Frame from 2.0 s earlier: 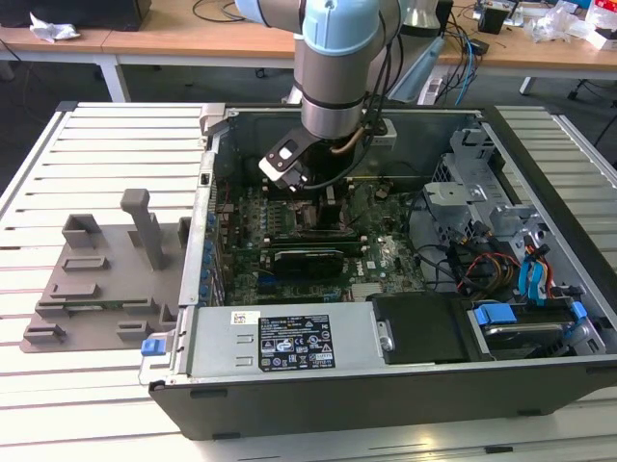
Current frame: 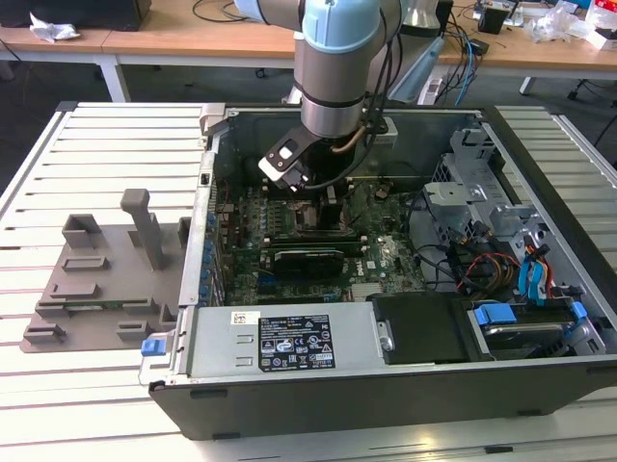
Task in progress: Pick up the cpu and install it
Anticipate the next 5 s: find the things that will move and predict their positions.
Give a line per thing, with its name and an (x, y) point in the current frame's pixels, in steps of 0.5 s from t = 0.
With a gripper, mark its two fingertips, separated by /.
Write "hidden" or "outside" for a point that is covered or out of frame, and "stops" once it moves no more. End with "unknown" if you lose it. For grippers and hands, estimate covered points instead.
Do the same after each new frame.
gripper: (323, 231)/(319, 208) (323, 231)/(318, 207) (326, 230)/(320, 207) (326, 228)/(320, 204) (326, 226)/(320, 203) (326, 222)/(321, 199) (327, 218)/(321, 196) (324, 208)/(323, 204) (324, 204)/(324, 204) (326, 195)/(326, 195) (327, 183)/(327, 183)

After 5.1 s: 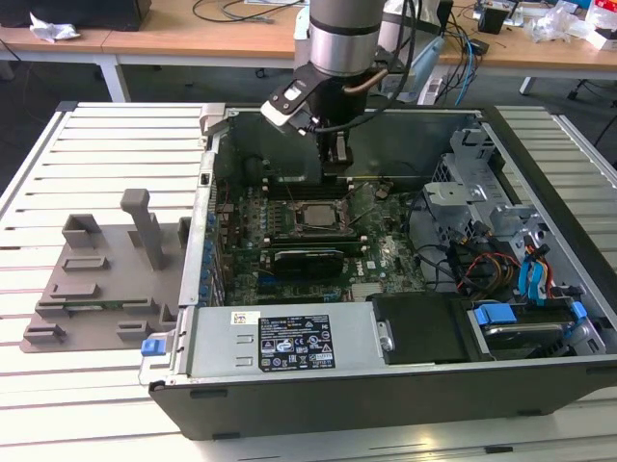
gripper: (327, 181)/(327, 181) (328, 177)/(328, 177) (328, 177)/(328, 177) (340, 177)/(340, 176) (353, 176)/(353, 176) (366, 176)/(366, 176) (386, 183)/(386, 183) (385, 189)/(385, 188) (383, 197)/(383, 197) stops

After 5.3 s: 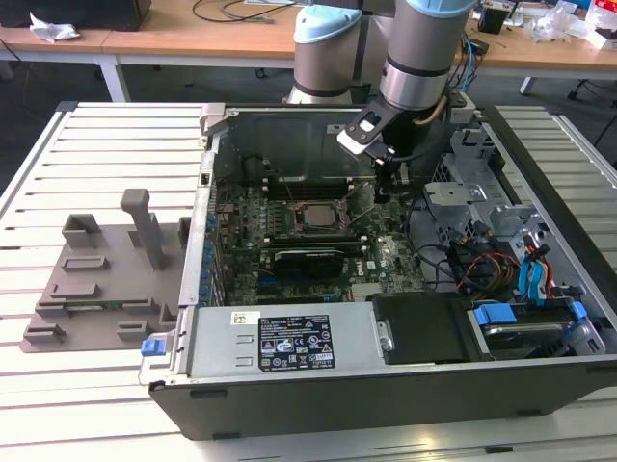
metal CPU socket retention plate: (360, 204) (357, 202) (347, 201) (335, 206) (321, 215) stops
gripper: (381, 201)/(381, 201) (371, 201)/(371, 201) (361, 201)/(360, 201) (350, 202)/(350, 201) (341, 203)/(341, 203) (330, 210)/(330, 210) (324, 212)/(324, 212) (316, 215)/(316, 214) (313, 215)/(313, 215) stops

